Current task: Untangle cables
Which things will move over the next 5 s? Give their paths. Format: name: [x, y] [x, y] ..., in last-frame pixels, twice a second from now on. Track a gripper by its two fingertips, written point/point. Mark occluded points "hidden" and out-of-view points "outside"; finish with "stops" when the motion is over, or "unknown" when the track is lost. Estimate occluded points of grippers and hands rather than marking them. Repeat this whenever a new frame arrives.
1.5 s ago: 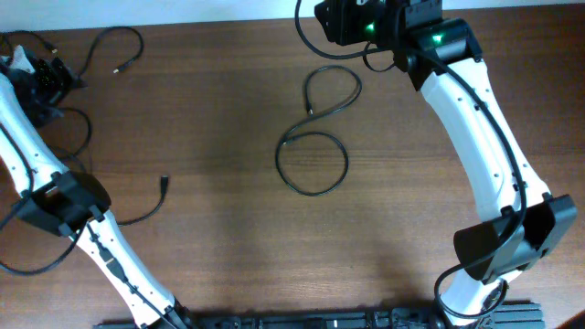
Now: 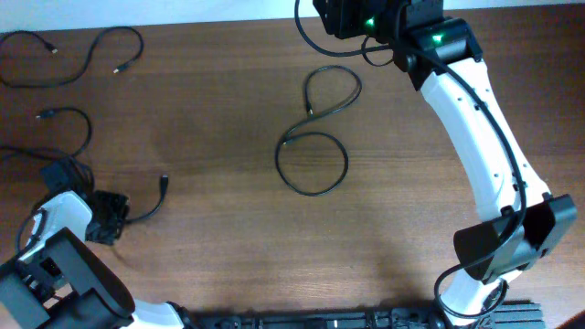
black cable with large plug: [93, 186] [68, 180] [43, 174] [27, 176] [25, 191] [28, 196] [52, 163] [60, 158] stops
robot's left gripper: [118, 229]/[122, 217] [105, 184]/[105, 184] [87, 236]/[87, 236] [23, 203]/[23, 203] [48, 232]/[48, 232] [28, 240]/[28, 240] [50, 193]/[50, 192] [62, 166]/[71, 144] [163, 98]/[202, 93] [155, 101]/[196, 95] [156, 105]/[197, 98]
robot's right gripper: [315, 3]/outside [316, 6]/[338, 2] [316, 7]/[339, 3] [316, 9]/[339, 5] [316, 9]/[339, 5] [316, 9]/[339, 5] [316, 9]/[339, 5] [320, 13]/[343, 10] [343, 73]/[379, 59] [291, 82]/[308, 73] [299, 94]/[309, 90]

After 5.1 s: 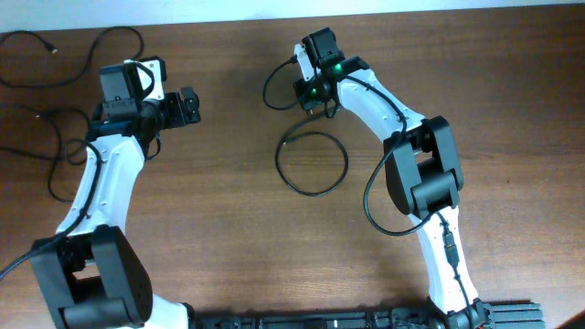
black figure-eight looped cable: [318, 133] [319, 135] [319, 137] [321, 140] [320, 139] [312, 134] [302, 129] [294, 122] [291, 109] [233, 110] [192, 118]
robot's left gripper: [156, 105]/[197, 98] [156, 105]/[197, 98] [156, 105]/[197, 98] [155, 102]/[196, 96] [155, 102]/[196, 95] [155, 102]/[196, 96] [156, 103]/[196, 96] [156, 103]/[196, 96] [156, 103]/[196, 96] [93, 140]/[124, 113] [153, 103]/[183, 87]
robot's right gripper: [300, 95]/[310, 91] [306, 97]/[307, 97] [314, 116]/[318, 114] [316, 146]/[332, 117] [308, 142]/[318, 108] [300, 128]/[309, 108] [291, 104]/[293, 101] [291, 113]/[309, 97] [295, 102]/[295, 102] [192, 98]/[192, 98] [270, 42]/[299, 39]

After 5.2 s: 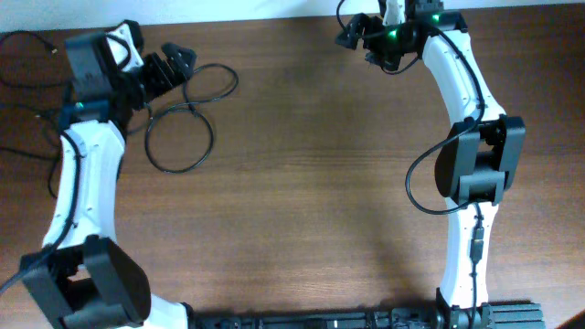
black figure-eight looped cable: [190, 118] [190, 118] [176, 106] [156, 99] stops
robot's left gripper: [165, 77]/[196, 59] [175, 104]/[204, 78] [179, 103]/[184, 99] [154, 92]/[155, 91] [134, 74]/[163, 56] [94, 80]/[146, 59] [106, 81]/[155, 63] stops
robot's right gripper: [335, 40]/[362, 56] [361, 43]/[399, 58] [362, 46]/[400, 61] [362, 49]/[401, 63] [363, 50]/[402, 65] [388, 97]/[444, 81] [396, 117]/[449, 90] [397, 121]/[447, 91] [404, 168]/[454, 147] [407, 186]/[456, 172] [419, 180]/[467, 176]

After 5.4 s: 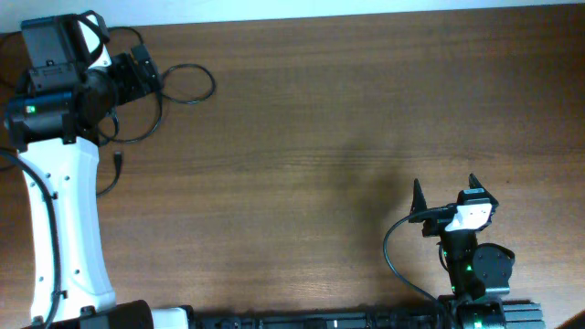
robot's left gripper: [106, 82]/[155, 63] [106, 82]/[155, 63] [107, 82]/[156, 64] [123, 131]/[170, 112] [138, 162]/[189, 158] [154, 183]/[204, 184] [162, 191]/[211, 192] [144, 195]/[194, 189] stops

